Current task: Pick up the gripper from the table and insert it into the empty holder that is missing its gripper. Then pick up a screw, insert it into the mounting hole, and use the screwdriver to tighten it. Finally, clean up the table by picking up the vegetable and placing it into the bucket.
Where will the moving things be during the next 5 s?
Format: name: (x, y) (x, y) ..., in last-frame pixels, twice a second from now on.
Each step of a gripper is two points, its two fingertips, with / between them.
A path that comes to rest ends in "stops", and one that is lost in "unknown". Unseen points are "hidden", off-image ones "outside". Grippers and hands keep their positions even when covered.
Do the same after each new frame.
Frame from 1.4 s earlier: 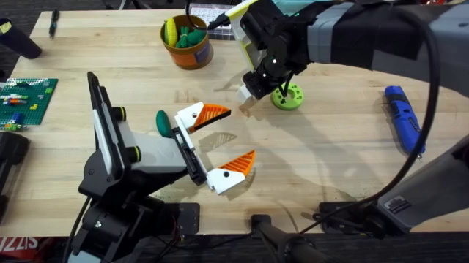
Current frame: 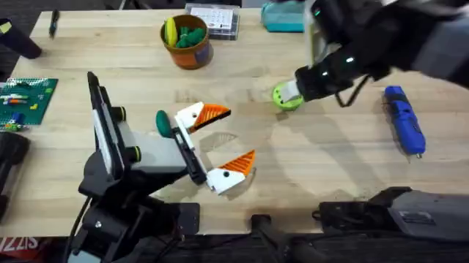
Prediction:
small black screw: (283, 100) hidden hidden hidden hidden hidden hidden (284, 75) (256, 67) (238, 76) (220, 85)
robot's right gripper: (291, 95)/(308, 90) (277, 99)/(292, 94) (273, 104)/(288, 99) (277, 101)/(292, 96) (275, 105)/(289, 100) (283, 100)/(283, 100) (283, 100)/(283, 100) (286, 69)/(286, 69) (260, 59)/(260, 59) (237, 67)/(237, 67) (224, 71)/(224, 71)

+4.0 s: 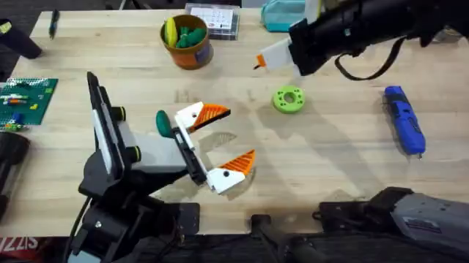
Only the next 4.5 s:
small black screw: (256, 67) (238, 76) (220, 85) (204, 103) (197, 113) (195, 115) hidden hidden hidden hidden
robot's right gripper: (260, 59)/(260, 59) (237, 67)/(237, 67) (224, 71)/(224, 71) (201, 95)/(201, 95) (198, 99)/(198, 99) (192, 102)/(192, 102) (193, 105)/(193, 105) (191, 110)/(191, 110) (190, 112)/(192, 108) (183, 112)/(206, 80)

